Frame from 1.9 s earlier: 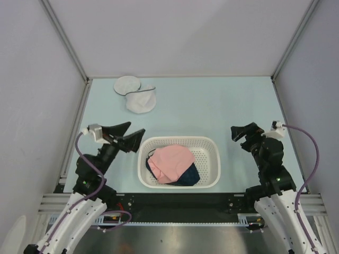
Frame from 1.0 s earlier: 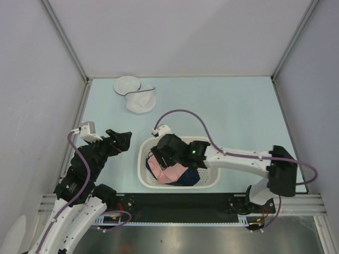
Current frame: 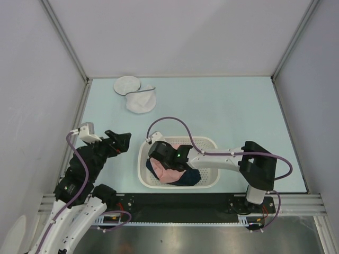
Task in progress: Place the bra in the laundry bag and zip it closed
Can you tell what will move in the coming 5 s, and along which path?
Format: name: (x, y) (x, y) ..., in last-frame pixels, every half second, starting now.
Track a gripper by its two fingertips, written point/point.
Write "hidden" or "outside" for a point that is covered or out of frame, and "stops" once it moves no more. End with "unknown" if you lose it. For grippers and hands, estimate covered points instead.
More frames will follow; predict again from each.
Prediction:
pink bra: (171, 163) (161, 136) (168, 119) (177, 112) (181, 113) (177, 114) (171, 116) (171, 116) (171, 116) (171, 116) (173, 117)
white mesh laundry bag: (136, 95) (136, 95) (136, 95) (136, 95) (136, 95) (136, 95) (136, 95) (136, 95) (136, 95) (137, 95) (140, 101)
robot's left gripper: (114, 137)/(129, 133) (118, 130)/(134, 126) (129, 114)/(145, 110) (144, 112)/(157, 108) (156, 102)/(168, 97) (141, 103)/(154, 97) (142, 104)/(154, 98) (123, 91)/(133, 79) (129, 96)/(136, 86) (136, 95)/(138, 94) (140, 99)/(140, 99)
robot's right gripper: (166, 160)/(166, 160) (169, 120)/(169, 120) (168, 88)/(168, 88) (197, 99)/(197, 99) (205, 105)/(205, 105) (166, 99)/(172, 100) (184, 100)/(195, 104) (183, 104)/(193, 106) (180, 106)/(190, 108) (173, 111)/(181, 113) (179, 114)/(179, 115)

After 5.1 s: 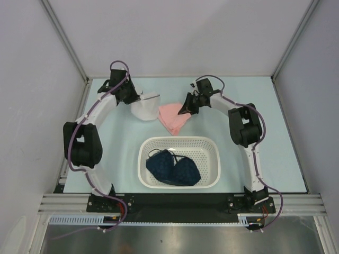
pink bra: (174, 117) (177, 89) (171, 84) (170, 87) (168, 89) (165, 90) (166, 88) (154, 86) (156, 96) (159, 112) (159, 118)
white mesh laundry bag: (140, 102) (147, 110) (145, 110) (145, 110) (144, 109) (141, 111) (144, 117) (149, 120) (150, 120) (150, 120) (153, 121)
robot's left gripper: (140, 99)/(140, 99) (147, 117)/(154, 114) (133, 88)/(141, 86) (137, 109)/(147, 108) (142, 108)/(143, 108) (135, 101)/(135, 101) (138, 106)/(138, 106) (140, 109)/(140, 109) (140, 109)/(140, 109) (142, 106)/(142, 106) (148, 106)/(148, 106)
robot's right gripper: (180, 114)/(180, 114) (185, 87)/(185, 87) (178, 82)/(179, 82) (177, 86)/(178, 86) (174, 86)/(175, 86) (172, 88)/(173, 88) (174, 86)/(174, 86) (160, 85)/(161, 85) (162, 92)/(163, 92) (165, 112)/(165, 112) (165, 120)/(165, 119)

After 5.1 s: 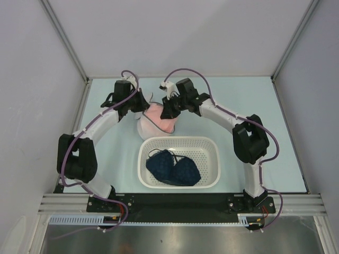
white mesh laundry bag: (154, 121) (154, 121) (156, 121) (157, 121) (157, 121) (155, 120) (155, 118) (157, 117) (163, 113) (163, 113) (161, 110)
robot's left gripper: (150, 106)/(150, 106) (154, 109)/(154, 109) (154, 108)/(154, 108) (155, 108)/(155, 108) (156, 108)/(156, 108) (148, 108)/(156, 107) (155, 106)/(156, 105) (163, 119)/(164, 119) (158, 117)/(163, 115) (140, 100)/(154, 98) (143, 109)/(143, 109)
robot's right gripper: (161, 117)/(162, 117) (156, 121)/(157, 120) (158, 119)/(167, 116) (168, 108)/(174, 106) (165, 113)/(169, 111) (165, 112)/(165, 112) (164, 108)/(164, 108) (165, 107)/(165, 107) (168, 101)/(168, 101) (171, 102)/(171, 102) (169, 96)/(169, 96)

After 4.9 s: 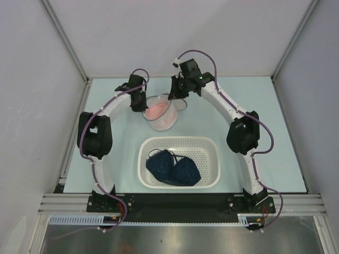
pink bra: (160, 115) (153, 103) (149, 106) stops
navy lace bra: (173, 169) (173, 169) (173, 169) (173, 169) (173, 169) (173, 168) (176, 164) (183, 155) (192, 148) (196, 144) (197, 142)
white mesh laundry bag: (163, 112) (154, 101) (151, 105) (148, 104) stops
robot's left gripper: (144, 111)/(144, 111) (137, 82)/(137, 82) (135, 97)/(135, 97) (117, 103)/(131, 98) (131, 114)/(147, 113) (148, 135)/(162, 137) (148, 135)/(163, 136) (159, 132)/(173, 137) (174, 128)/(183, 139) (180, 130)/(187, 144) (187, 133)/(192, 141)
robot's right gripper: (170, 99)/(170, 99) (172, 90)/(172, 90) (169, 99)/(170, 99) (176, 112)/(193, 108) (182, 158)/(199, 151) (179, 177)/(194, 168) (184, 173)/(193, 169) (189, 155)/(193, 154) (196, 144)/(200, 144) (198, 139)/(200, 139) (197, 139)/(199, 140)

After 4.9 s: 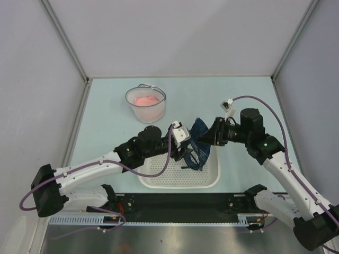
navy lace bra: (197, 143) (195, 139) (192, 142) (191, 155) (191, 165) (192, 162) (197, 146) (196, 129) (197, 130) (198, 131) (200, 130)
robot's left gripper: (187, 135)/(193, 149) (189, 129)/(189, 129) (186, 123)/(186, 123) (192, 137)/(192, 137) (191, 151)/(191, 151) (191, 147)/(191, 148) (149, 121)/(158, 133) (157, 124)/(163, 127) (170, 140)/(169, 142) (182, 144)/(179, 147) (178, 143)/(178, 148)
robot's right gripper: (197, 139)/(200, 139) (197, 139)/(200, 139) (203, 137)/(215, 132) (205, 151)/(210, 137) (192, 167)/(189, 154) (186, 163)/(186, 160) (197, 140)/(198, 140) (198, 122)/(198, 122) (201, 118)/(201, 118) (197, 125)/(197, 125) (197, 124)/(197, 124)

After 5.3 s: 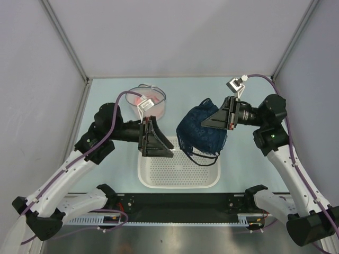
navy lace bra: (202, 130) (198, 133) (192, 140) (182, 142) (178, 135) (180, 136) (183, 143) (186, 149) (186, 150) (186, 144) (184, 118)
robot's left gripper: (174, 147)/(174, 154) (185, 147)/(184, 151) (186, 149)/(183, 153) (181, 156)/(181, 156) (174, 144)/(174, 144) (175, 151)/(175, 151) (180, 157)/(180, 157) (183, 163)/(183, 163) (181, 167)/(181, 167) (166, 142)/(166, 150) (125, 117)/(138, 111)
robot's right gripper: (201, 123)/(201, 123) (195, 127)/(195, 127) (186, 136)/(186, 136) (189, 141)/(192, 138) (194, 159)/(199, 159) (188, 158)/(187, 157) (185, 161)/(183, 154) (181, 170)/(178, 161) (178, 166)/(176, 160) (179, 154)/(179, 153) (177, 125)/(178, 124)

